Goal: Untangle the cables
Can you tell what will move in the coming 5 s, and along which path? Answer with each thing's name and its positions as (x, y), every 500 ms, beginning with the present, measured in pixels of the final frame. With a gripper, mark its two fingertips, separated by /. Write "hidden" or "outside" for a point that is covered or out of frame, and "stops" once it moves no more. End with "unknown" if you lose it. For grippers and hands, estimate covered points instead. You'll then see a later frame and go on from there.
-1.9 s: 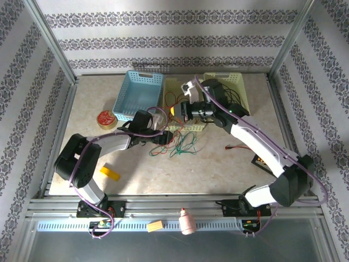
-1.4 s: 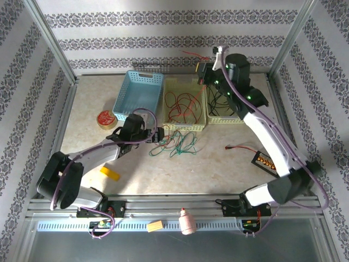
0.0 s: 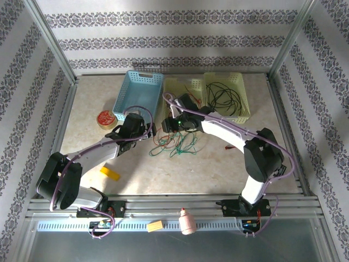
red cable: (165, 141) (164, 140) (167, 123) (172, 110) (175, 96) (183, 72) (184, 93) (184, 106) stops
green cable: (166, 146) (166, 146) (172, 139) (175, 135) (172, 137) stops
green cable: (179, 148) (179, 148) (179, 147) (178, 147) (171, 149) (170, 150) stops
green cable: (184, 146) (184, 146) (183, 146) (182, 145) (176, 146) (175, 146) stops
robot's left gripper: (134, 130)/(151, 128) (134, 131)/(151, 128) (136, 131)/(153, 129) (143, 129)/(160, 129) (145, 132)/(161, 131) (144, 134)/(160, 133) (136, 135)/(153, 133) (140, 134)/(157, 135) (152, 136)/(168, 141) (154, 133)/(171, 137) (159, 136)/(174, 141)
robot's right gripper: (164, 127)/(171, 126) (166, 137)/(171, 136) (170, 128)/(170, 128) (176, 104)/(176, 104) (182, 87)/(182, 87) (195, 52)/(195, 52) (187, 76)/(188, 76) (186, 96)/(194, 97) (177, 147)/(183, 145) (181, 149)/(187, 148) (177, 136)/(183, 137)

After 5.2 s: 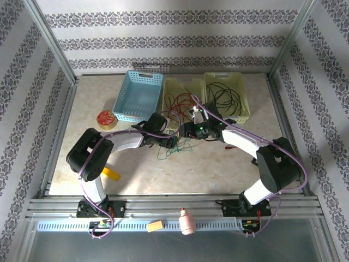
green cable: (181, 143) (180, 142) (179, 142) (176, 142) (176, 142) (188, 119) (201, 96) (205, 80) (177, 88) (149, 97) (127, 104)
green cable: (168, 150) (167, 151) (165, 151) (165, 151) (165, 151) (165, 149) (164, 148) (163, 146) stops
robot's left gripper: (159, 137)/(174, 142) (157, 139)/(172, 144) (157, 140)/(172, 145) (157, 140)/(172, 145) (157, 140)/(172, 145) (157, 140)/(171, 146) (157, 140)/(171, 146) (156, 140)/(171, 147) (127, 124)/(147, 123) (107, 139)/(126, 132) (119, 135)/(138, 132)
robot's right gripper: (178, 133)/(184, 134) (177, 127)/(183, 129) (183, 127)/(190, 128) (184, 140)/(190, 140) (181, 135)/(181, 135) (192, 121)/(192, 121) (202, 95)/(202, 95) (215, 76)/(216, 76) (163, 81)/(163, 81) (138, 85)/(146, 87) (161, 90)/(168, 90)

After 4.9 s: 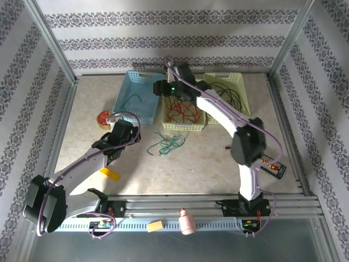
green cable: (127, 104) (127, 104) (127, 104) (127, 104) (127, 104) (127, 103) (129, 100) (132, 98) (139, 95) (143, 95) (143, 96)
robot's left gripper: (115, 136)/(134, 131) (125, 93)/(146, 92) (104, 117)/(118, 105) (111, 117)/(117, 107) (108, 112)/(111, 105) (108, 109)/(110, 106) (109, 105)/(109, 105) (114, 94)/(114, 94) (134, 91)/(136, 89) (137, 90)/(152, 87) (153, 142)/(166, 143)
robot's right gripper: (155, 89)/(163, 89) (174, 127)/(182, 124) (170, 130)/(178, 127) (171, 128)/(179, 126) (173, 129)/(180, 127) (176, 130)/(182, 128) (176, 130)/(183, 128) (176, 130)/(183, 128) (177, 129)/(184, 128) (176, 134)/(184, 132) (175, 143)/(183, 140)

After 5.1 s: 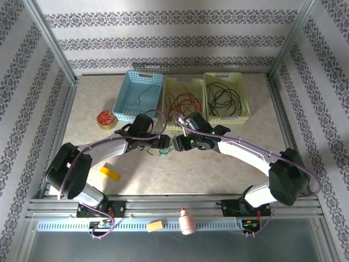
green cable: (171, 142) (171, 142) (171, 143) (169, 145) (174, 132) (179, 128) (172, 120) (158, 109) (145, 97) (142, 96) (141, 97)
robot's left gripper: (154, 140)/(168, 142) (155, 136)/(168, 138) (156, 136)/(169, 138) (155, 139)/(168, 140) (155, 141)/(167, 143) (155, 141)/(167, 144) (151, 142)/(165, 145) (122, 128)/(139, 122) (115, 133)/(131, 127) (142, 136)/(158, 137) (145, 137)/(159, 139)
robot's right gripper: (175, 145)/(182, 142) (176, 145)/(183, 142) (174, 146)/(180, 144) (175, 142)/(175, 142) (185, 119)/(186, 119) (200, 106)/(200, 106) (194, 118)/(194, 118) (153, 86)/(153, 86) (144, 96)/(152, 94) (171, 129)/(179, 127) (173, 138)/(180, 137)

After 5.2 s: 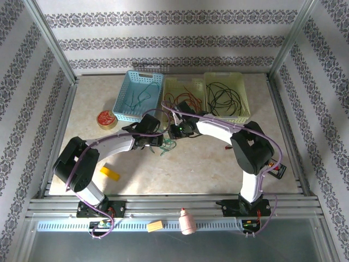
green cable: (165, 134) (168, 135) (173, 136) (170, 134) (165, 126) (148, 111) stops
green cable: (162, 146) (162, 146) (162, 146) (162, 146) (162, 146) (162, 146) (162, 146) (162, 146) (162, 146) (162, 143) (164, 138)
green cable: (166, 145) (166, 145) (166, 145) (166, 145) (166, 145) (166, 145) (166, 145) (166, 145) (166, 145) (166, 140) (169, 133)
robot's left gripper: (145, 138)/(159, 139) (145, 138)/(159, 140) (146, 139)/(159, 140) (145, 138)/(158, 140) (137, 134)/(151, 134) (126, 134)/(141, 131) (136, 138)/(150, 138) (149, 145)/(162, 148) (153, 155)/(164, 160) (157, 155)/(159, 156) (149, 143)/(153, 143)
robot's right gripper: (171, 135)/(176, 135) (176, 134)/(176, 133) (186, 133)/(186, 133) (176, 132)/(176, 132) (172, 129)/(172, 129) (147, 100)/(148, 100) (158, 114)/(165, 112) (170, 141)/(177, 140) (163, 141)/(169, 139) (170, 139)/(170, 139) (172, 137)/(172, 137)

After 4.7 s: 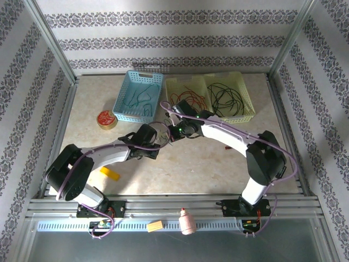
green cable: (162, 141) (166, 136) (164, 133) (162, 134) (149, 133) (142, 120) (136, 105) stops
green cable: (167, 136) (170, 130) (170, 128) (169, 127) (185, 120) (187, 115) (185, 111) (153, 99) (145, 98) stops
robot's left gripper: (156, 151)/(156, 151) (149, 141)/(158, 140) (149, 135)/(157, 132) (154, 130)/(154, 130) (138, 132)/(138, 132) (135, 123)/(135, 123) (130, 101)/(139, 96) (113, 99)/(126, 91) (105, 124)/(119, 116) (89, 126)/(108, 117) (87, 129)/(106, 123)
robot's right gripper: (170, 136)/(170, 136) (175, 134)/(175, 134) (173, 130)/(173, 130) (173, 129)/(173, 129) (194, 121)/(194, 121) (222, 110)/(222, 110) (194, 113)/(194, 113) (161, 100)/(161, 100) (140, 95)/(150, 96) (204, 110)/(223, 111) (237, 128)/(258, 134)

